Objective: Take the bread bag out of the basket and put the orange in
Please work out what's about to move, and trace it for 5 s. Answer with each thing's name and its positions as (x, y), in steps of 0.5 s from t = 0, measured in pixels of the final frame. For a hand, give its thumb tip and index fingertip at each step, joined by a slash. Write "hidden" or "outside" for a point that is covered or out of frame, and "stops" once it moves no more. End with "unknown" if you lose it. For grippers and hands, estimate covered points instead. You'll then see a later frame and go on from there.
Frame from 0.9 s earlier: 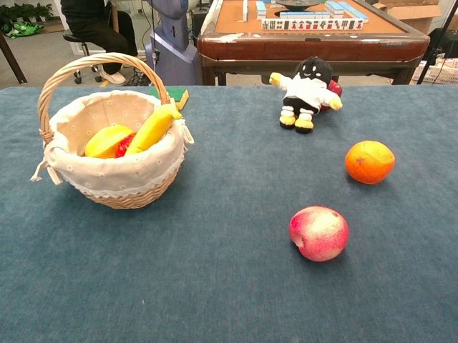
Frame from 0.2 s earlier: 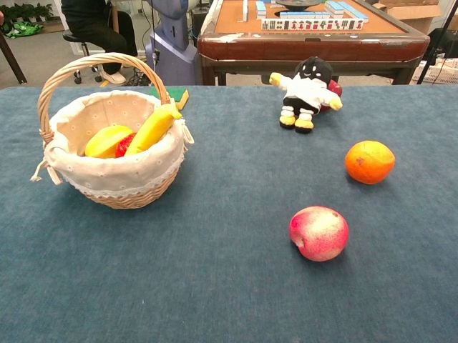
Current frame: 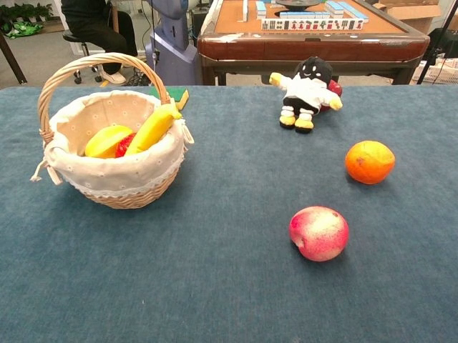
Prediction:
wicker basket with cloth lining: (114, 141) (114, 141) (114, 141) (114, 141) (114, 141) (110, 143) (85, 151) (94, 118) (152, 112) (199, 119) (235, 126)
yellow banana: (149, 134) (149, 134) (149, 134) (149, 134) (149, 134) (146, 137) (129, 148) (123, 127) (184, 110) (232, 125) (271, 133)
yellow starfruit: (110, 144) (110, 144) (110, 144) (110, 144) (110, 144) (105, 145) (82, 151) (99, 119) (150, 116) (191, 121) (223, 126)
small glossy red fruit: (130, 147) (130, 147) (130, 147) (130, 147) (130, 147) (125, 149) (102, 160) (108, 133) (161, 128) (204, 135) (239, 139)
left robot hand: outside outside (38, 103)/(71, 33) (68, 109)/(95, 63) (88, 113)/(110, 82) (93, 110)/(109, 80) (104, 104)/(103, 79) (117, 71)/(102, 49) (183, 46)/(166, 21) (240, 59)/(224, 35) (276, 69)/(262, 48)

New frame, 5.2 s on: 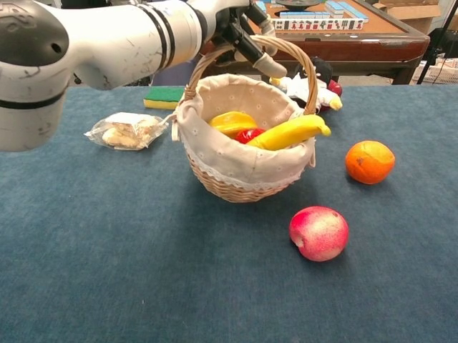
wicker basket with cloth lining: (245, 128) (245, 140) stops
orange: (370, 162) (370, 162) (370, 162) (370, 162) (370, 162) (370, 162) (370, 162) (370, 162) (361, 133) (333, 78) (275, 84)
yellow banana: (285, 135) (280, 143) stops
yellow starfruit: (233, 128) (230, 140) stops
small glossy red fruit: (251, 141) (249, 151) stops
left robot hand: (285, 73)/(271, 53) (245, 90)/(250, 46) (169, 72)/(178, 10) (69, 68)/(79, 21) outside outside outside outside outside outside outside
right robot hand: outside outside outside outside outside outside (428, 169)/(378, 114) (384, 177)/(348, 141) (379, 151)/(341, 112) (353, 104)/(311, 49) (294, 106)/(248, 47)

